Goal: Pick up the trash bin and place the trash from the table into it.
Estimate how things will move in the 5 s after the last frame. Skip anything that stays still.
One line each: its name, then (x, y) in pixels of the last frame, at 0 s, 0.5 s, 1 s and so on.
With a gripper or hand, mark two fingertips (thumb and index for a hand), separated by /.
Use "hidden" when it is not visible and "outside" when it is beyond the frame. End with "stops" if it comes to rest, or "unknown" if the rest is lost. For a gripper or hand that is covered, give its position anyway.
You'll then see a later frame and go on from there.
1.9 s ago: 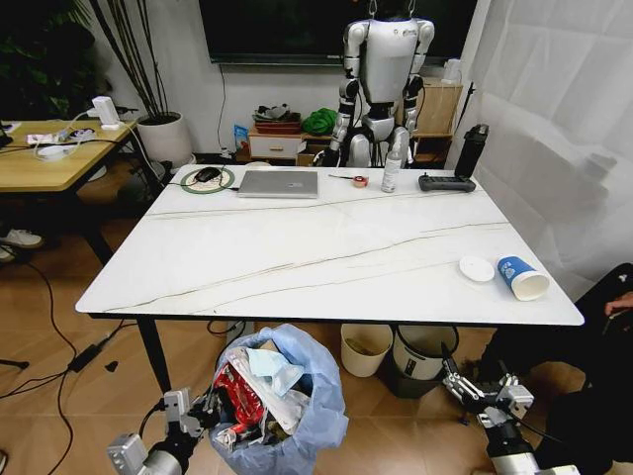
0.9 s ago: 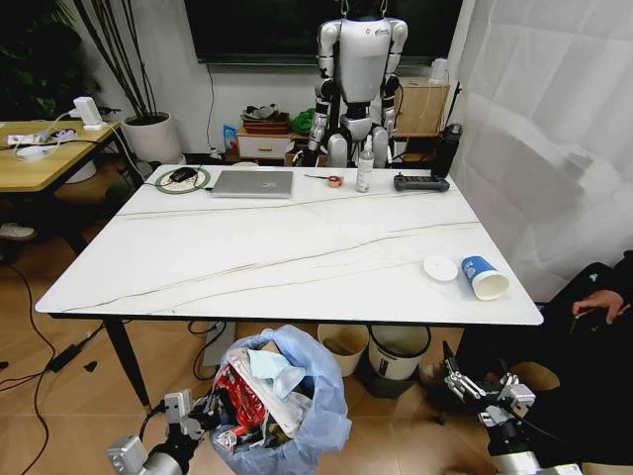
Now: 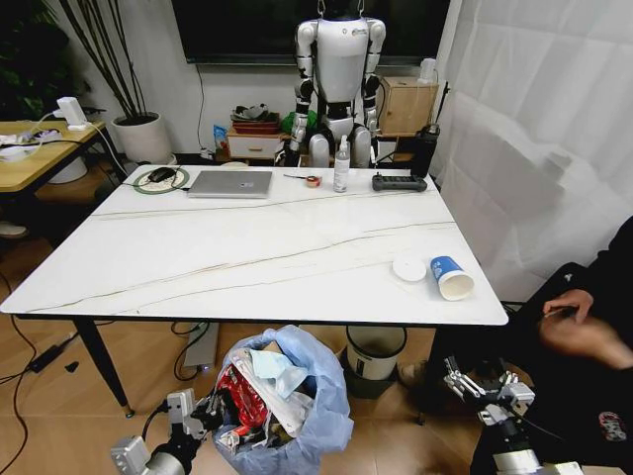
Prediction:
blue paper cup: (451, 278) (434, 278) (434, 278) (434, 278) (434, 278) (435, 278) (427, 279) (376, 290) (326, 301) (279, 339) (273, 351)
white plastic cup lid: (408, 268) (393, 268) stops
human hand on the left: (546, 320)/(541, 333) (503, 354)/(501, 365) (505, 352)/(500, 363) (504, 353)/(497, 362) (503, 353)/(497, 362) (504, 352)/(497, 362) (504, 351)/(496, 362) (502, 351)/(493, 362) stops
human hand on the right: (579, 322)/(545, 313) (563, 322)/(529, 313) stops
robot's left gripper: (228, 380)/(228, 380) (229, 378)/(229, 378) (227, 378)/(227, 378) (219, 379)/(219, 379) (214, 376)/(215, 376) (216, 376)/(216, 376) (216, 375)/(216, 375) (218, 375)/(218, 375) (217, 373)/(217, 373) stops
robot's right gripper: (485, 346)/(448, 346) (486, 344)/(449, 344) (485, 312)/(448, 308) (459, 288)/(427, 280) (433, 285)/(403, 280) (436, 279)/(416, 276) (427, 279)/(424, 278) (436, 268)/(435, 268) (330, 301)/(330, 301) (277, 349)/(277, 349) (273, 362)/(273, 362)

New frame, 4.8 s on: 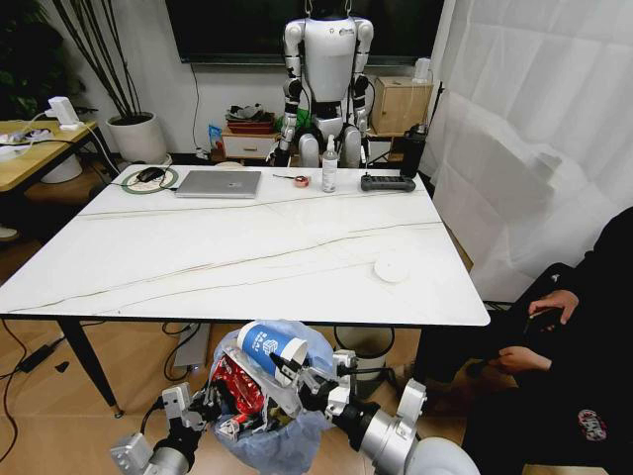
robot's right gripper: (275, 358)/(275, 359) (277, 364)/(277, 364) (279, 366)/(279, 366) (288, 362)/(273, 368) (306, 356)/(277, 368) (314, 354)/(285, 367) (327, 353)/(297, 367) (371, 286)/(340, 287) (394, 253)/(364, 262) (389, 268)/(363, 278) (384, 274)/(375, 277)

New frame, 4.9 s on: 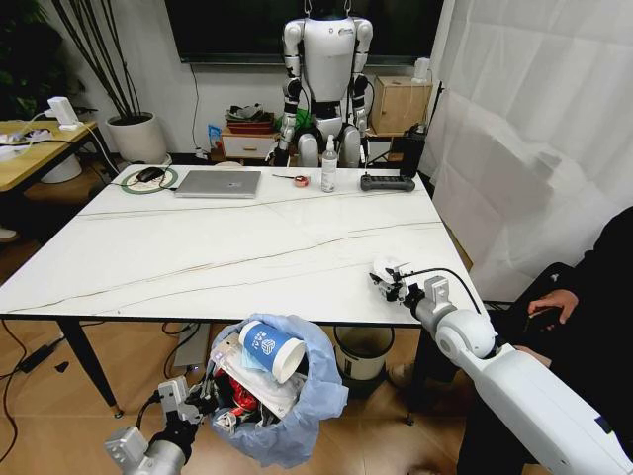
trash bin with blue liner: (278, 391) (277, 391) (277, 392) (272, 398) (266, 408) (261, 413) stops
blue paper cup: (272, 350) (272, 351) (271, 351) (267, 354) (263, 361) (257, 366) (253, 366) (254, 365) (253, 366) stops
white plastic cup lid: (387, 269) (362, 257) (338, 244) (273, 302) (235, 359) (223, 373) (217, 380) (219, 380) (224, 391) (235, 406) (239, 406)
robot's left gripper: (218, 365)/(218, 365) (219, 365)/(219, 365) (218, 366)/(218, 366) (216, 366)/(216, 366) (208, 387)/(208, 387) (200, 397)/(200, 396) stops
robot's right gripper: (386, 272)/(374, 277) (379, 277)/(379, 277) (339, 248)/(339, 248) (252, 322)/(251, 322) (226, 370)/(226, 370) (212, 386)/(212, 386) (208, 389)/(207, 390) (224, 384)/(210, 391) (235, 380)/(216, 391) (242, 377)/(216, 391) (244, 374)/(216, 390)

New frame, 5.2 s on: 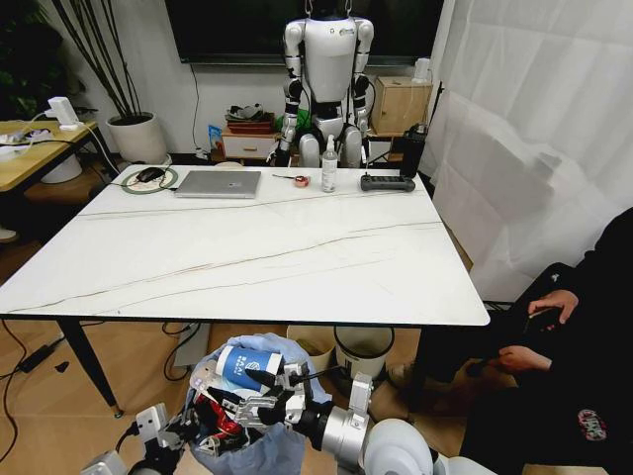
trash bin with blue liner: (259, 413) (257, 412) (256, 420) (255, 428) (251, 430) (244, 425) (242, 420) stops
blue paper cup: (249, 369) (248, 368) (251, 378) (253, 389) (251, 393) (244, 390) (240, 384) (238, 382) stops
white plastic cup lid: (240, 406) (247, 406) (243, 424) (238, 442) (233, 450) (227, 447) (225, 441) (223, 439) stops
human hand on the left: (500, 351)/(489, 362) (500, 351)/(489, 362) (500, 351)/(489, 362) (500, 351)/(489, 362) (500, 351)/(489, 362) (500, 351)/(489, 362) (500, 351)/(489, 362) (500, 351)/(489, 362) (495, 344)/(484, 355) (489, 335)/(479, 347) (488, 330)/(479, 343)
human hand on the right: (562, 323)/(529, 313) (562, 323)/(529, 313) (562, 323)/(529, 313) (562, 323)/(529, 313) (562, 323)/(529, 313) (562, 323)/(529, 313) (562, 323)/(529, 313) (562, 323)/(529, 313) (556, 314)/(524, 305) (548, 303)/(517, 295) (548, 296)/(516, 289)
robot's left gripper: (198, 396)/(198, 396) (198, 395)/(198, 395) (200, 403)/(200, 402) (199, 408)/(200, 408) (195, 413)/(195, 413) (186, 408)/(186, 408) (185, 404)/(185, 404) (181, 402)/(181, 402) (183, 405)/(183, 405) (184, 404)/(184, 404) (179, 406)/(179, 406)
robot's right gripper: (246, 373)/(216, 390) (257, 352)/(226, 369) (373, 309)/(341, 314) (427, 331)/(392, 333) (425, 340)/(390, 343) stops

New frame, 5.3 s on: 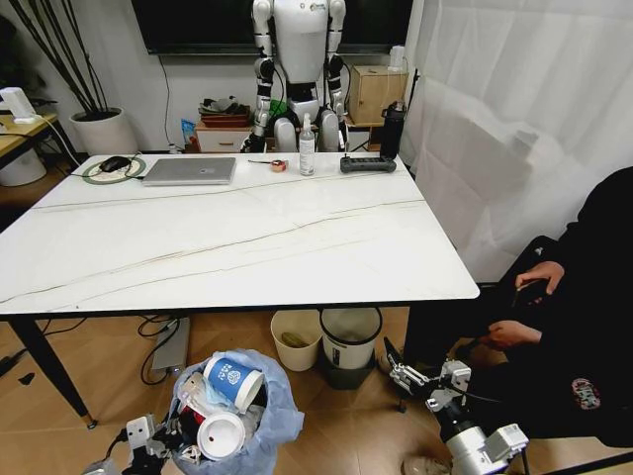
trash bin with blue liner: (236, 418) (235, 419) (233, 421) (230, 424) (224, 430) (220, 429) (217, 428) (214, 424) (213, 425) (211, 429) (210, 431)
blue paper cup: (233, 382) (232, 383) (231, 387) (228, 392) (224, 399) (221, 400) (217, 399) (214, 394) (214, 394) (213, 400) (213, 403)
white plastic cup lid: (221, 435) (220, 435) (218, 438) (217, 441) (213, 445) (211, 444) (207, 442) (204, 438) (203, 439) (202, 443) (200, 447)
human hand on the left: (489, 328)/(480, 340) (493, 324)/(483, 336) (499, 323)/(488, 336) (504, 320)/(493, 335) (505, 313)/(493, 329) (509, 308)/(496, 324) (513, 305)/(500, 322) (516, 296)/(501, 314) stops
human hand on the right: (549, 293)/(516, 286) (554, 288)/(520, 281) (561, 283)/(527, 277) (567, 278)/(533, 272) (571, 272)/(536, 267) (576, 266)/(541, 261) (585, 262)/(548, 257) (588, 255)/(549, 249) stops
robot's left gripper: (180, 405)/(180, 405) (179, 406)/(179, 406) (179, 408)/(179, 408) (178, 420)/(178, 420) (175, 423)/(175, 423) (173, 424)/(173, 424) (169, 423)/(169, 423) (165, 418)/(166, 418) (165, 417)/(165, 417) (166, 425)/(166, 425) (162, 426)/(164, 425)

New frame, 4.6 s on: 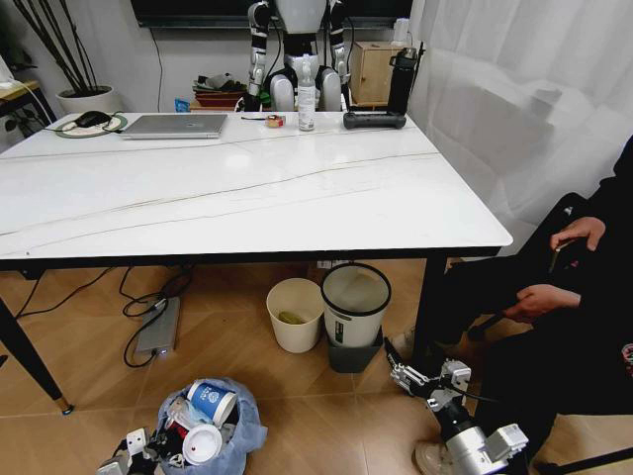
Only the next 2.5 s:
human hand on the right: (590, 250)/(552, 247) (589, 250)/(550, 247) (586, 249)/(549, 242) (582, 248)/(549, 231) outside outside
robot's left gripper: (165, 425)/(165, 425) (161, 426)/(165, 424) (150, 430)/(172, 420) (118, 452)/(155, 435) (115, 393)/(159, 384) unknown

